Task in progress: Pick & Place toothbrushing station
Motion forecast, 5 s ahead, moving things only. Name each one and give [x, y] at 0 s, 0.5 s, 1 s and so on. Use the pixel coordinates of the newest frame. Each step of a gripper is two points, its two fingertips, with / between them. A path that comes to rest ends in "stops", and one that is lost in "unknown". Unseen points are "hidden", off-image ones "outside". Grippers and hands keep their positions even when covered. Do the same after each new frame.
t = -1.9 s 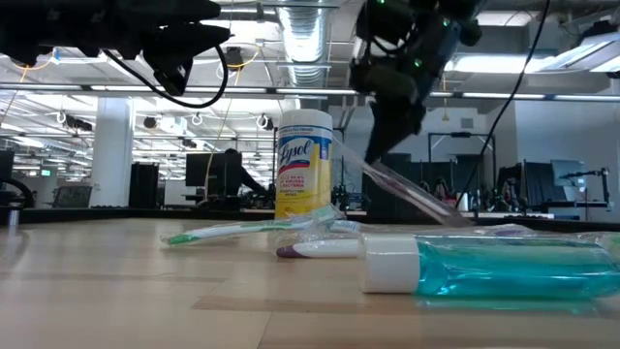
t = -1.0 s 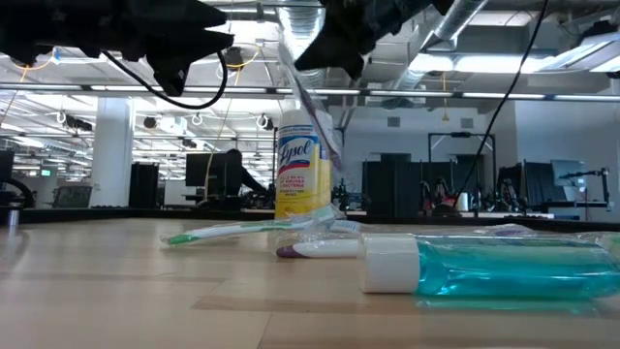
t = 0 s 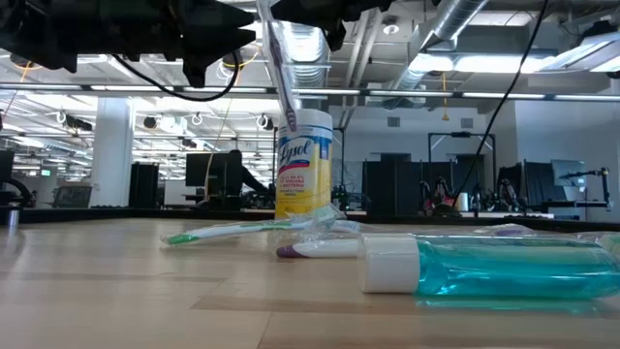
wrapped purple toothbrush: [277, 58] [275, 56] [274, 54] [273, 52] [265, 50] [255, 50] hidden hidden hidden hidden hidden
robot's left gripper: [254, 36]/[252, 22] [260, 18]/[258, 4] [274, 26]/[273, 12] [282, 28]/[281, 19] [281, 21]/[281, 20] [239, 4]/[238, 2] outside outside outside outside outside

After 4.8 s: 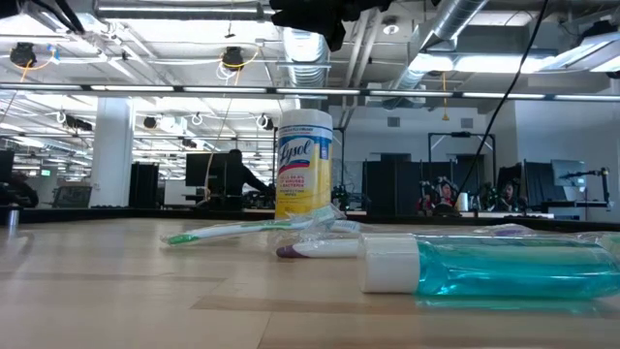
robot's right gripper: [269, 6]/[270, 20] [269, 6]/[270, 20] [269, 6]/[270, 20] [269, 7]/[270, 20] [269, 7]/[270, 20] [269, 7]/[270, 20] [269, 7]/[270, 20] [318, 74]/[318, 86] [373, 106]/[372, 117] [383, 148]/[384, 154] [377, 176]/[379, 181]

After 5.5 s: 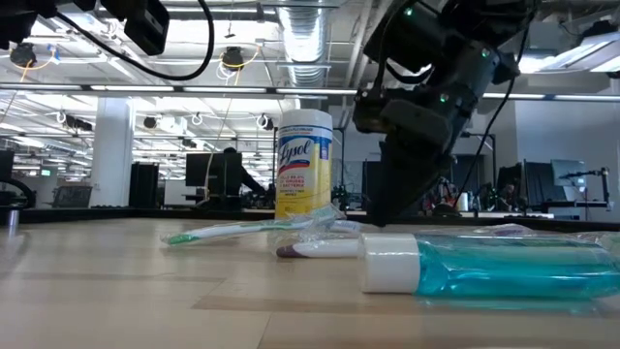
wrapped blue toothbrush: [415, 232] [416, 232] [417, 232] [399, 212] [335, 144] [298, 80] [291, 39] [284, 6] [280, 11] stops
robot's right gripper: [374, 225]/[377, 226] [372, 229]/[375, 230] [375, 239]/[376, 240] [353, 214]/[353, 214] [284, 124]/[284, 124] [253, 35]/[253, 35] outside outside outside stops

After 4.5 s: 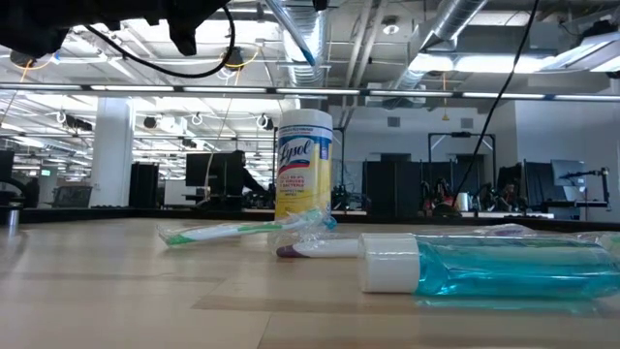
wrapped blue toothbrush: [278, 12] [278, 13] [278, 14] [280, 14] [268, 15] [220, 12] [128, 9] hidden hidden hidden hidden

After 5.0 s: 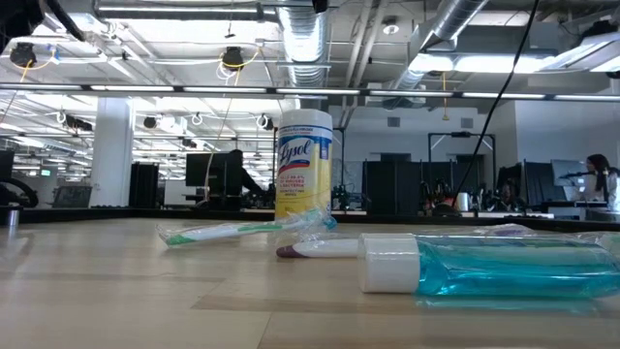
robot's right gripper: outside outside outside outside outside outside outside outside outside [286, 64]/[289, 75] [310, 120]/[317, 126]

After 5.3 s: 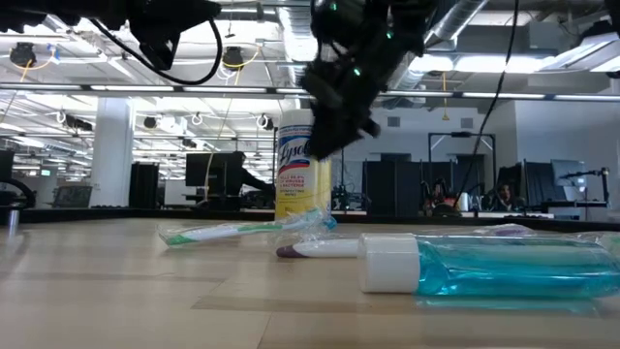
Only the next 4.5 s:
small blue mouthwash bottle: [309, 222] [309, 222] [311, 222] [312, 222] [310, 222] [290, 206] [261, 175] [238, 137] [218, 98] [203, 73]
robot's left gripper: [216, 8]/outside [217, 8]/outside [217, 7]/outside [217, 7]/outside [217, 9]/outside [221, 19]/outside [225, 26]/[225, 11] [211, 46]/[210, 33] [186, 57]/[182, 44] [185, 47]/[180, 32]
robot's right gripper: [307, 160]/[316, 163] [313, 203]/[322, 204] [309, 218]/[323, 218] [312, 229]/[328, 229] [316, 235]/[325, 234] [295, 218]/[303, 218] [271, 187]/[278, 187] [246, 151]/[254, 154] [221, 108]/[230, 113] [211, 85]/[220, 91]

